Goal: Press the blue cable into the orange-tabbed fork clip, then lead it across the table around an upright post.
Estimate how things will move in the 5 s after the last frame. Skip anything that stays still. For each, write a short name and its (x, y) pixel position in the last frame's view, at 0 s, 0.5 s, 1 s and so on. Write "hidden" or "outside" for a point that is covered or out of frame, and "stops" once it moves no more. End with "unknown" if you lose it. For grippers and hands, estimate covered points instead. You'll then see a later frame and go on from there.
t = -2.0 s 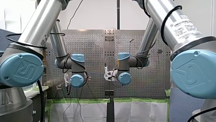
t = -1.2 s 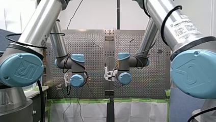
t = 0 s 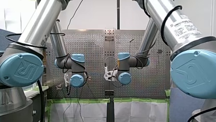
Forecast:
blue cable: (78, 97) (78, 97) (78, 97) (78, 97) (78, 97) (78, 97) (77, 97) (75, 99) (75, 99) (75, 96) (75, 92)
robot's left gripper: (85, 74) (85, 74) (85, 74) (85, 74) (85, 74) (85, 74) (85, 74) (80, 83) (80, 83) (81, 78) (81, 70)
robot's right gripper: (116, 72) (116, 72) (116, 72) (116, 72) (116, 72) (116, 72) (116, 72) (116, 82) (116, 81) (113, 73) (111, 60)

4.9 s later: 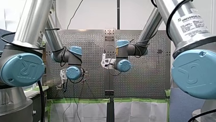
blue cable: (75, 93) (76, 88) (76, 86) (74, 89) (74, 92) (73, 95) (74, 98) (75, 100) (74, 101) stops
robot's left gripper: (82, 72) (81, 62) (79, 54) (75, 63) (77, 68) (76, 74) (78, 77) (78, 82) (76, 86) (75, 89) (74, 90)
robot's right gripper: (111, 62) (113, 50) (115, 56) (115, 62) (114, 68) (113, 75) (113, 81) (114, 83) (112, 80) (111, 83) (110, 81)

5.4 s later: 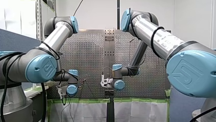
robot's left gripper: (74, 87) (74, 86) (74, 88) (75, 82) (75, 82) (75, 84) (75, 84) (77, 82) (75, 81) stops
robot's right gripper: (109, 81) (109, 81) (108, 81) (108, 81) (109, 81) (109, 81) (109, 81) (111, 81) (114, 79) (116, 77) (117, 80)

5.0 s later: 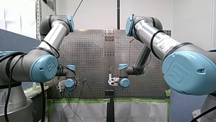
blue cable: (74, 99) (74, 99) (74, 99) (75, 99) (78, 98) stops
robot's left gripper: (75, 83) (75, 84) (76, 86) (76, 84) (78, 83) (80, 82) (80, 82) (81, 82) (82, 83) (82, 83) (84, 81)

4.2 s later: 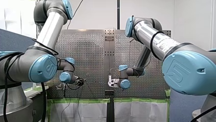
robot's left gripper: (83, 82) (82, 83) (86, 79) (87, 79) (86, 83) (87, 81) (88, 81) (89, 80) (88, 81) (88, 81) (89, 80)

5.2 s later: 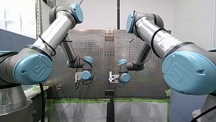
blue cable: (80, 96) (80, 93) (81, 90) (81, 88) (82, 86) (82, 84) (83, 82) (84, 81) (84, 79) (85, 79) (85, 78)
robot's left gripper: (91, 77) (92, 70) (95, 62) (97, 58) (97, 54) (98, 48) (100, 44) (103, 38) (106, 35) (108, 34) (113, 36)
robot's right gripper: (118, 79) (117, 70) (118, 60) (118, 50) (119, 44) (119, 42) (120, 37) (125, 35) (129, 31) (134, 30) (138, 31)

